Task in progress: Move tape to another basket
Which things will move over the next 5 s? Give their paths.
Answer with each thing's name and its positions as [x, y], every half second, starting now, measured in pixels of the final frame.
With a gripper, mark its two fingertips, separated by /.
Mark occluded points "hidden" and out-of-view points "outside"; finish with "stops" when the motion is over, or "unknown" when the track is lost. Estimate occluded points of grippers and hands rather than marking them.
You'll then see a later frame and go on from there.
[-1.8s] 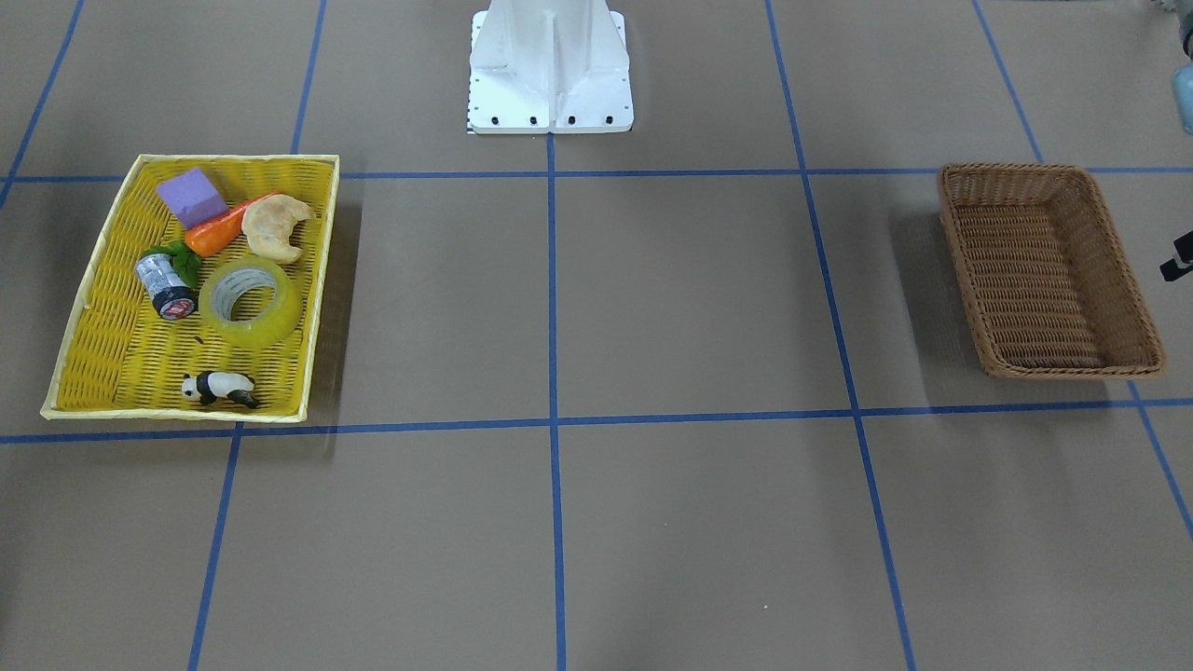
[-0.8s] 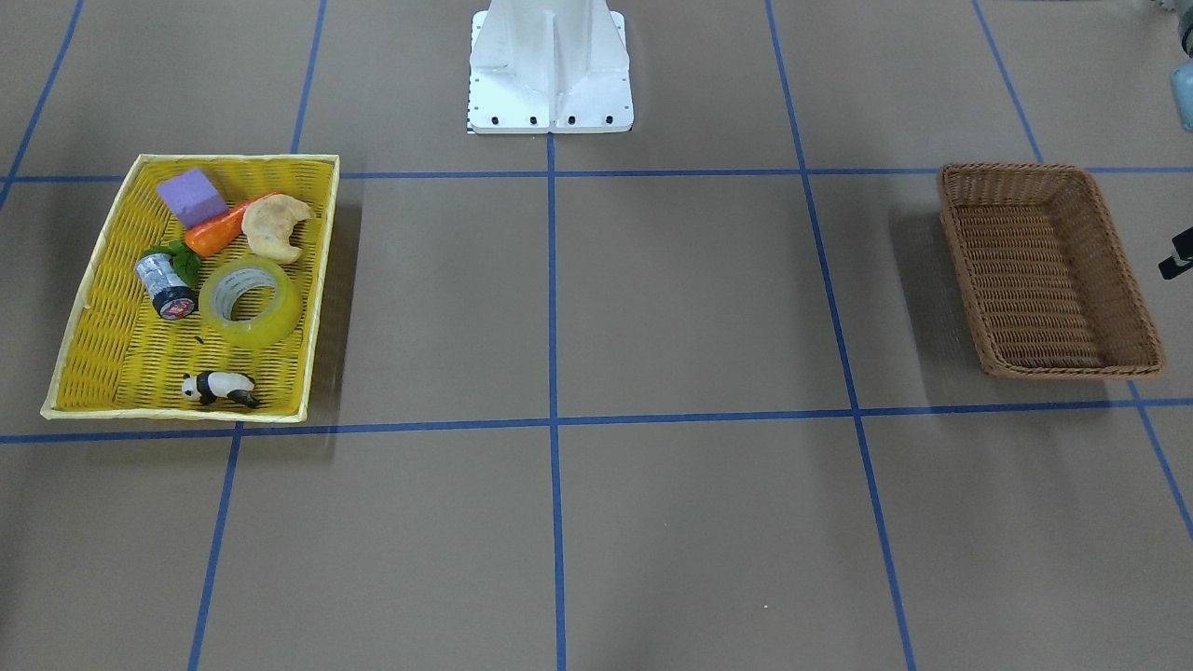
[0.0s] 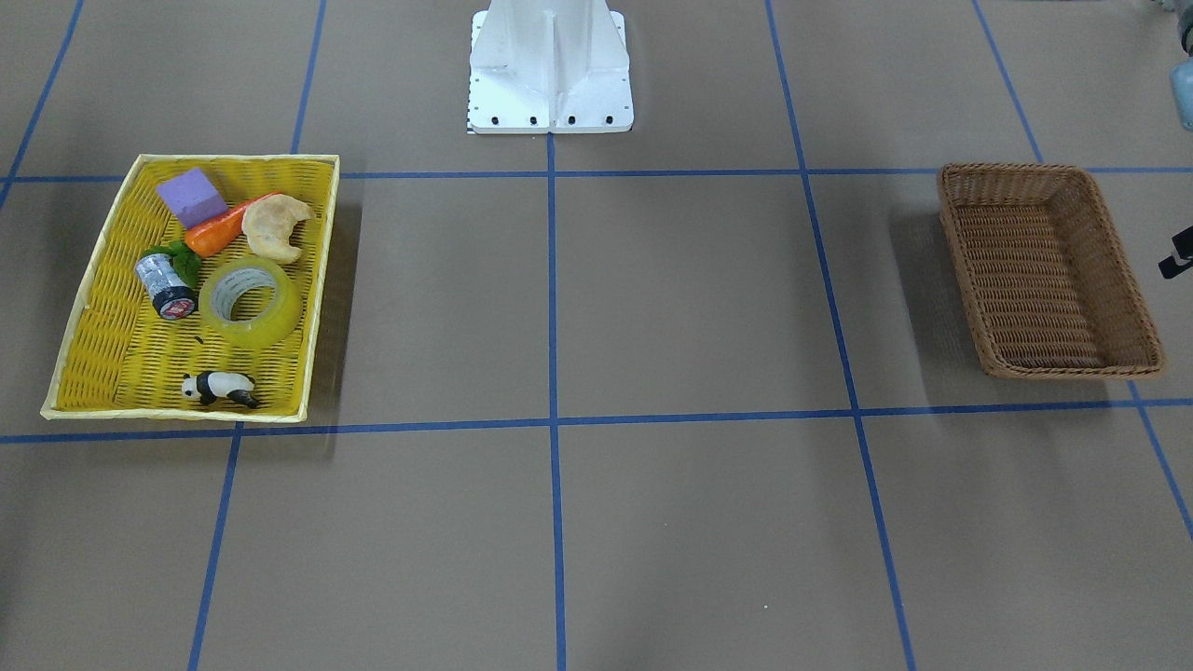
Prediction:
yellow tape roll: [250, 302] [250, 302] [250, 302] [250, 302] [250, 302] [250, 304] [250, 306] [251, 306] [246, 304] [240, 293] [254, 264]
robot's left gripper: outside/[1166, 273] outside/[1165, 273] outside/[1164, 272] outside/[1162, 270] outside/[1155, 259] outside/[1155, 257] outside/[1154, 255] outside/[1154, 254] outside/[1154, 254] outside/[1149, 251] [1159, 255]/[1105, 233]
robot's right gripper: outside outside outside [87, 290]/[17, 330] [215, 306]/[151, 339] [243, 322]/[184, 351] [256, 310]/[206, 337] [243, 311]/[208, 330] [227, 317]/[205, 328] [200, 312]/[186, 319] [237, 271]/[225, 279]

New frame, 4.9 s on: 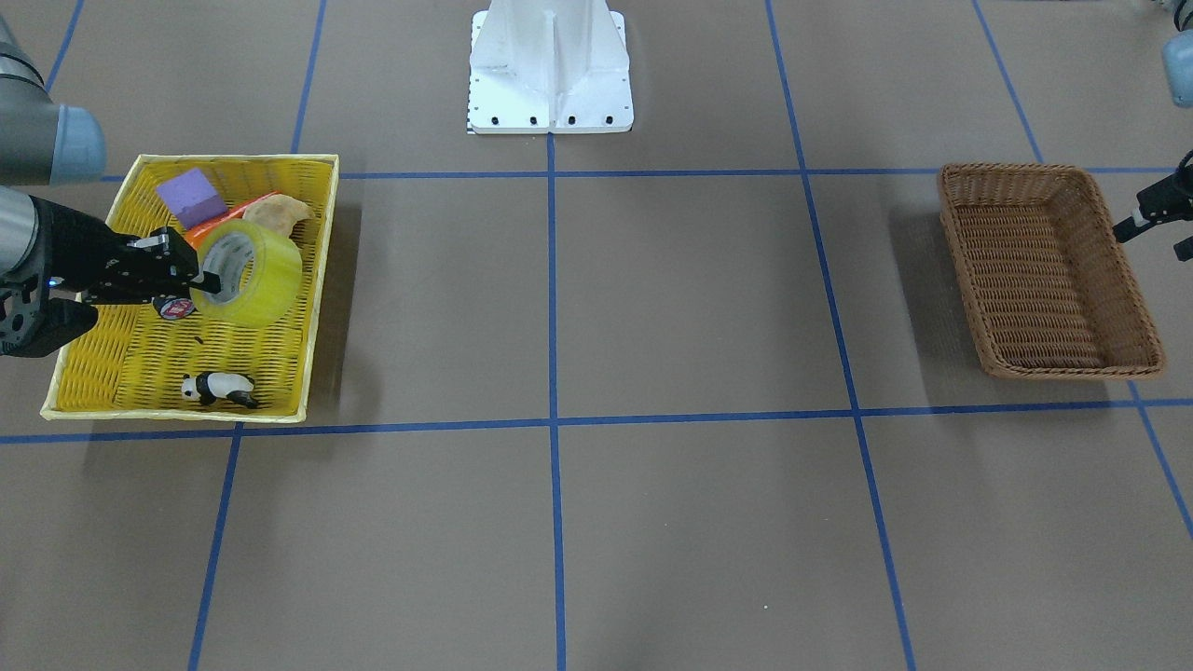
yellow tape roll: [248, 272] [276, 231] [304, 190] [331, 163] [357, 197] [383, 231] [429, 253] [505, 255] [524, 246] [539, 238] [547, 232]
robot's left gripper: [1174, 255]/[1118, 237] [1064, 253]/[1018, 221] [894, 237]/[844, 201] [778, 236]/[724, 198] [722, 255]/[677, 223] [639, 246]/[608, 216] [606, 255]/[579, 224] [591, 257]/[577, 226] [565, 234]/[553, 198] [549, 225]/[538, 188] [534, 218]/[529, 204]
robot's right gripper: [223, 285]/[211, 293] [283, 203]/[275, 213] [300, 156]/[295, 168] [316, 181]/[313, 192] [323, 206]/[325, 217] [353, 249]/[357, 258] [440, 275]/[443, 284] [505, 274]/[507, 283] [530, 263]/[531, 272] [541, 255]/[542, 263] [547, 249]/[548, 258]

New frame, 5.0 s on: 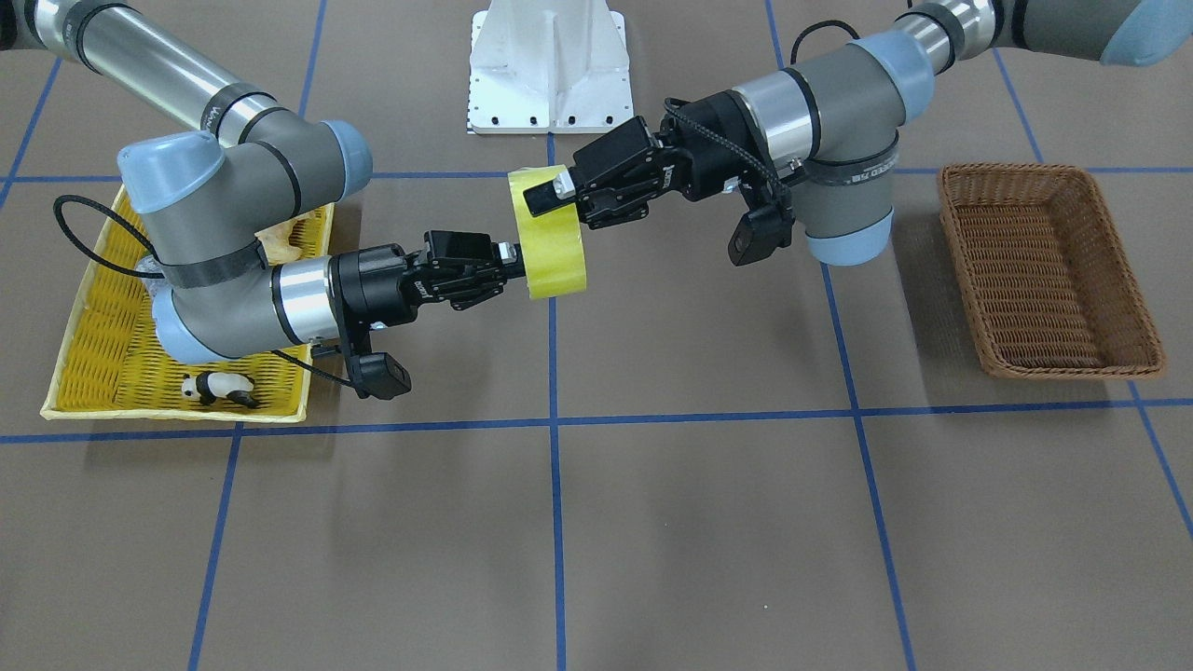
yellow tape roll: [548, 231] [566, 228] [584, 225] [698, 250] [918, 306] [1011, 320] [1073, 323] [1135, 327] [1123, 292] [1088, 260] [1064, 268]
robot's left gripper: [534, 218]/[529, 205] [536, 215]/[533, 206] [557, 212]/[555, 202] [665, 239]/[665, 231] [900, 302]/[900, 294] [1052, 343]/[1046, 338] [1114, 340]/[1104, 338] [1131, 328]/[1118, 326] [1078, 268]/[1066, 268] [1030, 258]/[1016, 259] [1012, 270]/[999, 272]
robot's right gripper: [547, 249]/[548, 258] [542, 245]/[545, 263] [498, 241]/[509, 277] [405, 247]/[418, 289] [295, 249]/[296, 302] [191, 260]/[173, 305] [159, 254]/[121, 280] [122, 260]/[61, 281] [114, 265]/[50, 287] [94, 270]/[22, 291] [78, 278]/outside

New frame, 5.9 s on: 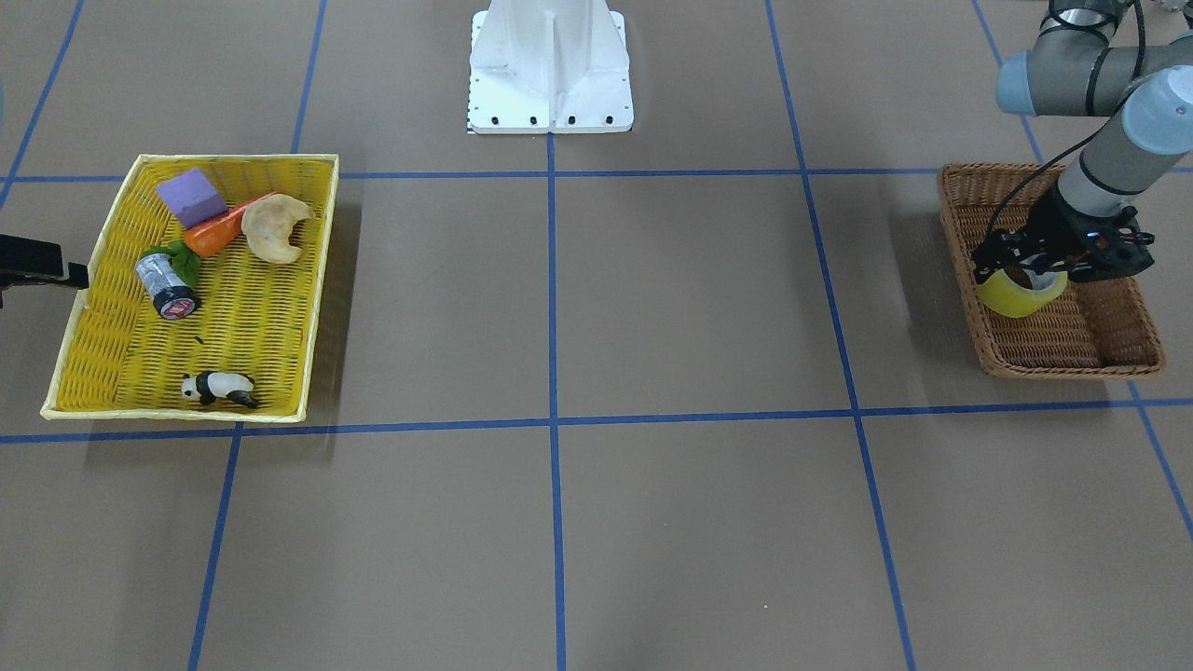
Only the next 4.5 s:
robot's left gripper: [1026, 271]/[983, 277] [1047, 257]/[987, 258] [1141, 260]/[1068, 250] outside/[1130, 262] outside/[1183, 278] outside/[1188, 276] outside/[1190, 269] stops
robot's right gripper: [85, 279]/[7, 299] [84, 270]/[4, 294] [19, 258]/outside outside outside outside outside outside stops

